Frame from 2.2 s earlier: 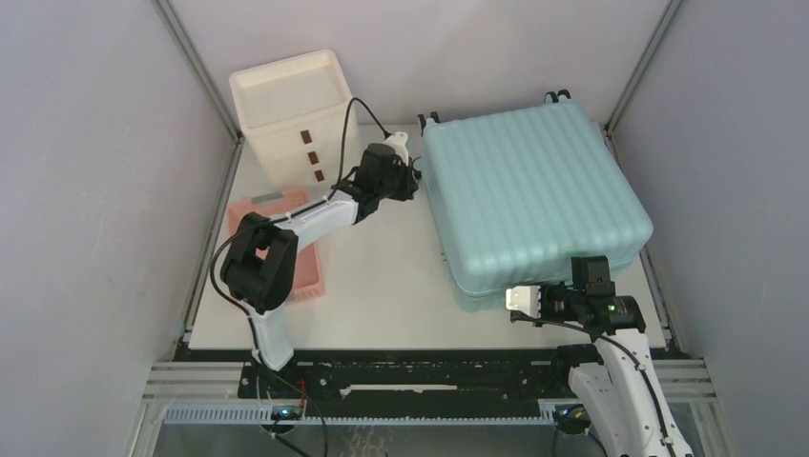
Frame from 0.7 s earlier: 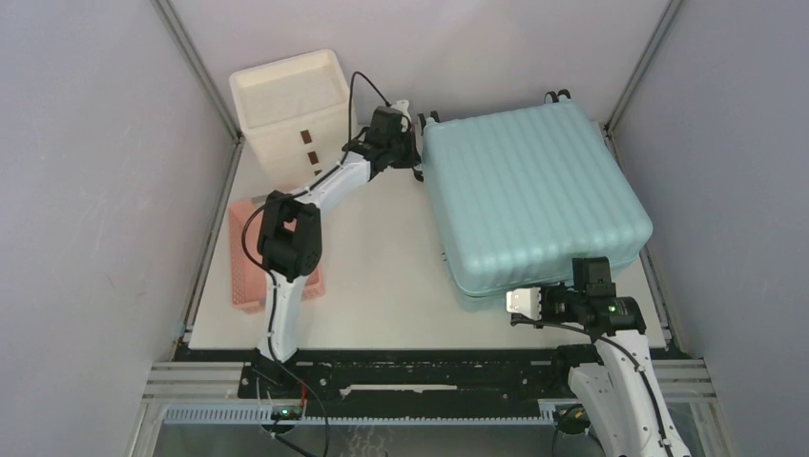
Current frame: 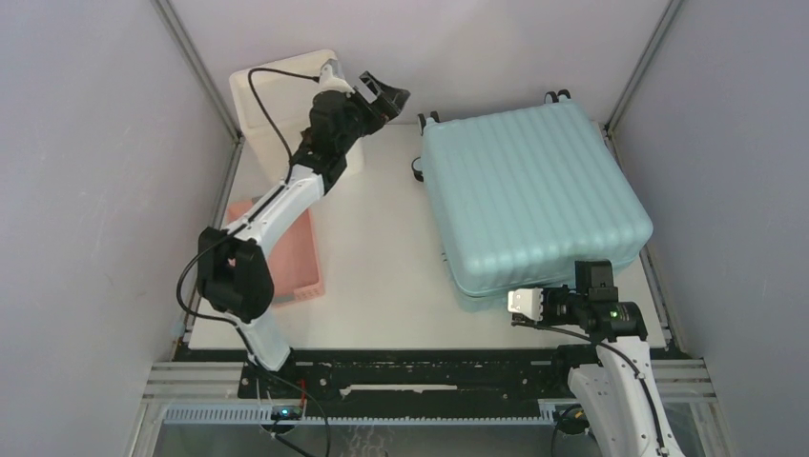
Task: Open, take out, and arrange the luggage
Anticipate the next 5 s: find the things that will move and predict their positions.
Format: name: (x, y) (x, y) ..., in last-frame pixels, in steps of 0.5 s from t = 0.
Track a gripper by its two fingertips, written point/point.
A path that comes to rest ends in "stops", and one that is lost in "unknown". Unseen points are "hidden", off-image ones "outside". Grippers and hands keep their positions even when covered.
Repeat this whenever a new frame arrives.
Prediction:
light blue suitcase: (530, 201) (530, 201) (530, 201) (530, 201) (523, 206) (506, 209) (494, 204) (489, 200) (504, 198) (532, 197) (541, 197)
robot's left gripper: (384, 110)/(407, 94) (405, 132)/(420, 109) (416, 135)/(426, 110) (428, 126)/(433, 111) (413, 138)/(415, 123) (385, 158)/(387, 143) (351, 184)/(352, 169) (354, 197)/(357, 182) (375, 211)/(382, 197) (424, 228)/(434, 219) (377, 230)/(399, 231)
robot's right gripper: (529, 306)/(529, 298) (528, 306)/(529, 298) (529, 306)/(530, 297) (530, 308)/(532, 297) (553, 303)/(559, 289) (563, 275)/(566, 271) (562, 219)/(567, 215) (521, 271)/(523, 262) (511, 279)/(511, 279) (535, 265)/(539, 256) (464, 268)/(464, 225)

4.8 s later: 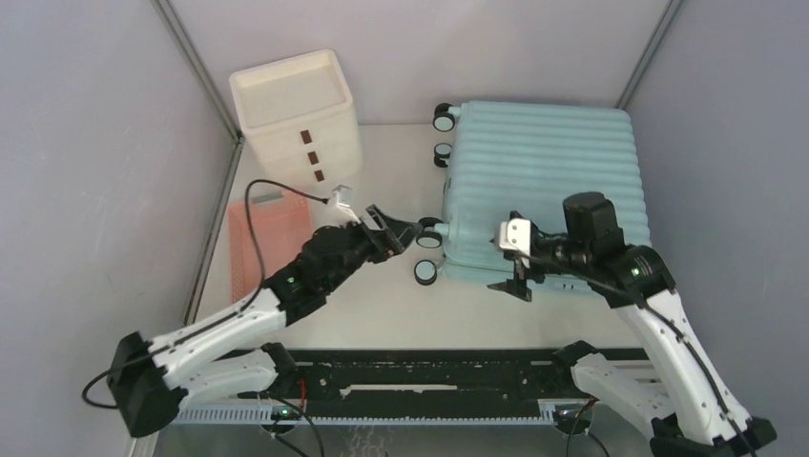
robot's left gripper: (399, 233)/(419, 225) (360, 258)/(383, 270) (362, 264)/(387, 282) (366, 261)/(391, 280) (388, 271)/(404, 290) (420, 258)/(432, 277) (431, 257)/(441, 273) (443, 256)/(451, 269) (446, 262)/(449, 267) (450, 269)/(450, 269) (447, 269)/(447, 270)
robot's right gripper: (487, 285)/(489, 243) (430, 250)/(428, 210) (425, 253)/(422, 217) (425, 247)/(424, 228) stops

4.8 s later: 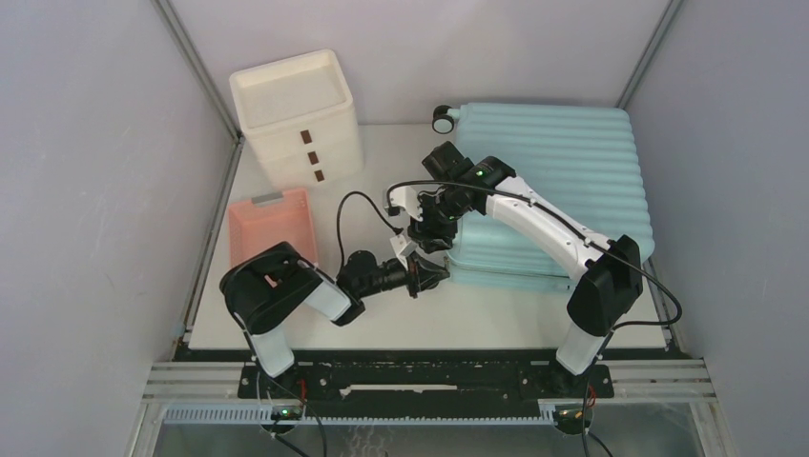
robot's left gripper: (448, 270)/(448, 270) (429, 254)/(437, 265) (420, 261)/(435, 279) (437, 263)/(450, 277) (447, 265)/(452, 271) (446, 267)/(446, 267) (442, 265)/(442, 265) (439, 264)/(439, 264) (436, 256)/(436, 256) (434, 240)/(434, 240) (434, 224)/(434, 224)
robot's right gripper: (426, 251)/(425, 233) (426, 252)/(425, 233) (426, 251)/(426, 233) (427, 250)/(427, 232) (427, 250)/(427, 232) (427, 251)/(427, 233) (428, 252)/(428, 234) (429, 253)/(429, 235) (433, 260)/(432, 241) (438, 264)/(438, 245) (448, 274)/(446, 255)

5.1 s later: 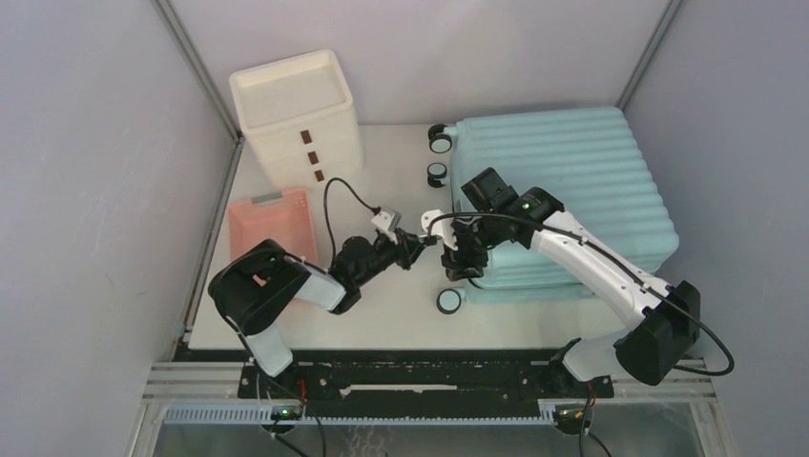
robot's left gripper: (426, 236)/(429, 238) (449, 255)/(457, 270) (464, 255)/(468, 266) (466, 262)/(469, 271) (468, 263)/(468, 263) (466, 259)/(466, 259) (459, 243)/(459, 243) (451, 216)/(451, 216) (451, 214)/(451, 214) (441, 198)/(449, 201) (447, 206)/(452, 212)
robot's right gripper: (451, 276)/(448, 257) (460, 282)/(456, 263) (461, 283)/(457, 264) (462, 283)/(457, 264) (463, 284)/(458, 265) (463, 284)/(459, 265) (463, 283)/(459, 263) (466, 284)/(461, 264) stops

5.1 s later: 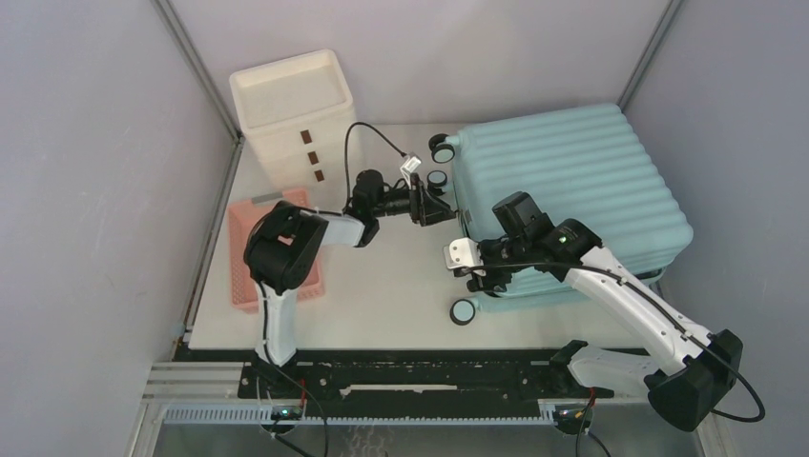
light blue suitcase: (562, 208) (563, 208) (564, 208) (564, 208) (564, 208) (564, 208) (565, 209) (567, 212) (572, 218) stops
robot's left gripper: (451, 207)/(455, 214) (458, 208)/(460, 212) (458, 214)/(460, 216) (459, 215)/(459, 215) (452, 202)/(452, 202) (444, 177)/(444, 177) (424, 159)/(424, 159) (436, 178)/(442, 179) (442, 201)/(445, 208) (439, 202)/(445, 208) (452, 207)/(454, 209)
robot's right gripper: (470, 288)/(466, 268) (471, 289)/(466, 268) (471, 289)/(466, 269) (471, 289)/(467, 268) (472, 289)/(467, 268) (472, 289)/(467, 268) (476, 295)/(471, 274) (487, 302)/(480, 281) (502, 320)/(492, 299) (504, 328)/(493, 307) (504, 328)/(493, 308)

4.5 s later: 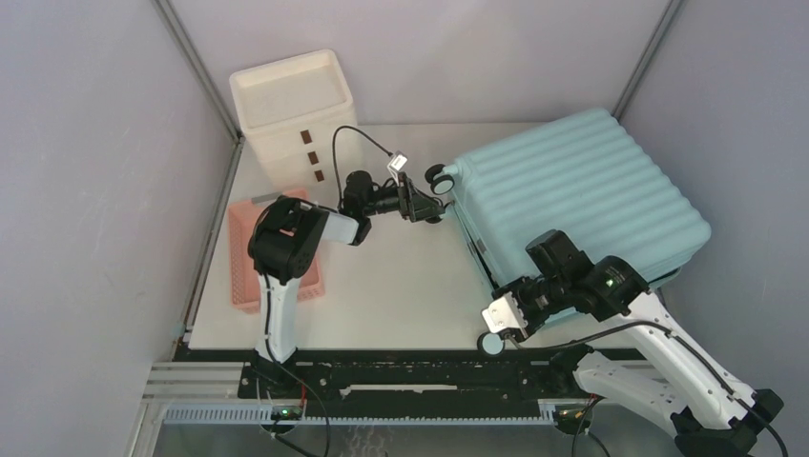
robot's left gripper: (439, 203)/(444, 208) (452, 207)/(454, 209) (450, 206)/(450, 206) (447, 194)/(447, 194) (446, 191)/(446, 191) (442, 191)/(442, 191) (444, 186)/(444, 186) (444, 179)/(444, 179) (427, 174)/(435, 171) (372, 152)/(387, 149) (358, 198)/(378, 201)
robot's right gripper: (504, 328)/(493, 308) (503, 328)/(493, 308) (502, 327)/(492, 306) (499, 324)/(490, 304) (497, 322)/(488, 301) (496, 321)/(487, 300) (495, 321)/(486, 301) (491, 318)/(482, 298) (484, 315)/(476, 295) (473, 331)/(461, 291) (453, 315)/(446, 268)

